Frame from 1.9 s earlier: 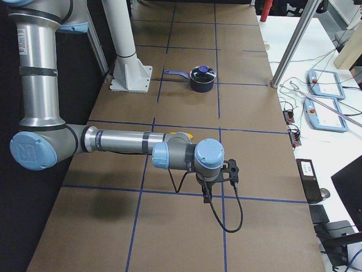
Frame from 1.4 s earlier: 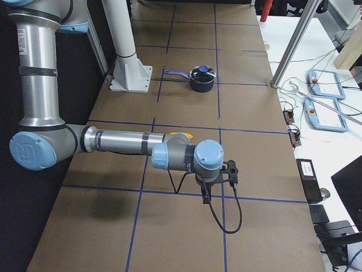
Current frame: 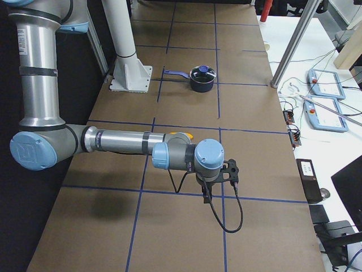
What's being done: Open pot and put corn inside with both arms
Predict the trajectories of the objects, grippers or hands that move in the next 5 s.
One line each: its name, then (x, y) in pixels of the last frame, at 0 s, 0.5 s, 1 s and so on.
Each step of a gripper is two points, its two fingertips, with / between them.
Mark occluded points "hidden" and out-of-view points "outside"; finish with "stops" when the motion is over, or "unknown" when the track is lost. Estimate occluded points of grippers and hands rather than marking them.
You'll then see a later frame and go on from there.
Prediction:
robot's left gripper: outside outside outside/(209, 3) (209, 6)/(205, 12) (200, 19)/(198, 26) (195, 32)/(194, 39) (198, 47)/(198, 54) (203, 56)/(204, 64) (203, 62)/(203, 70) (203, 64)/(203, 72) (204, 66)/(204, 74)

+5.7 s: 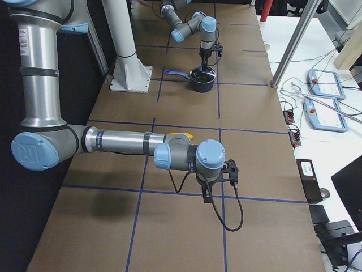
glass lid with blue knob: (203, 73) (203, 65) (203, 57) (204, 49) (202, 51) (200, 53) (197, 56) (195, 57) stops
robot's left gripper: (203, 68)/(203, 76) (204, 66)/(204, 72) (205, 58)/(206, 63) (203, 44)/(203, 49) (199, 43)/(198, 47) (198, 49)/(197, 54) (197, 51)/(197, 56) (195, 53)/(194, 58) (194, 53)/(193, 58) (195, 50)/(194, 56) (198, 44)/(197, 51)
robot's right gripper: (204, 176)/(206, 197) (204, 176)/(206, 197) (205, 174)/(207, 195) (210, 167)/(214, 188) (213, 160)/(216, 179) (213, 138)/(213, 156) (211, 124)/(210, 141) (209, 120)/(208, 135) (209, 118)/(208, 134) (207, 119)/(206, 134) (200, 120)/(199, 134)

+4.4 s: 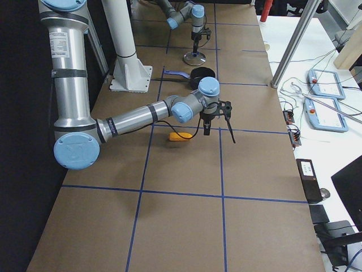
yellow corn cob: (180, 137) (180, 137) (180, 137) (180, 137) (180, 137) (180, 137) (185, 129) (191, 118) (199, 95) (203, 78) (204, 74)
robot's left gripper: (195, 50)/(194, 57) (197, 45)/(197, 52) (200, 40)/(200, 46) (200, 39)/(201, 44) (200, 38)/(200, 43) (200, 38)/(200, 43) (201, 36)/(201, 41) (203, 31)/(202, 36) (204, 22)/(201, 27) (205, 14)/(201, 19) (206, 10)/(202, 15)
robot's right gripper: (207, 119)/(207, 134) (202, 119)/(201, 133) (189, 124)/(189, 138) (181, 128)/(180, 141) (179, 131)/(179, 142) (179, 134)/(179, 140) (181, 131)/(180, 136) (190, 116)/(190, 121) (200, 88)/(200, 93) (204, 74)/(203, 78) (202, 71)/(201, 75)

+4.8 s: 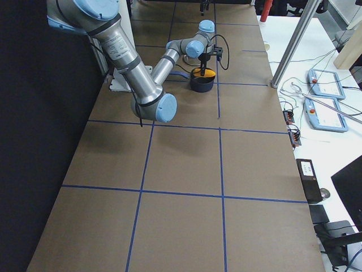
yellow corn cob: (204, 73) (203, 76) (202, 79) stops
robot's left gripper: (206, 10)/(201, 16) (206, 9)/(202, 14) (206, 8)/(202, 13) (205, 5)/(202, 10) outside/(201, 2) outside stops
robot's right gripper: (202, 71)/(202, 75) (202, 70)/(202, 74) (203, 66)/(202, 74) (206, 63)/(205, 73) (214, 65)/(213, 76) (221, 81)/(222, 93) (224, 112)/(227, 127) (216, 154)/(221, 173) (205, 174)/(209, 194) (205, 179)/(208, 200) (205, 179)/(207, 200)

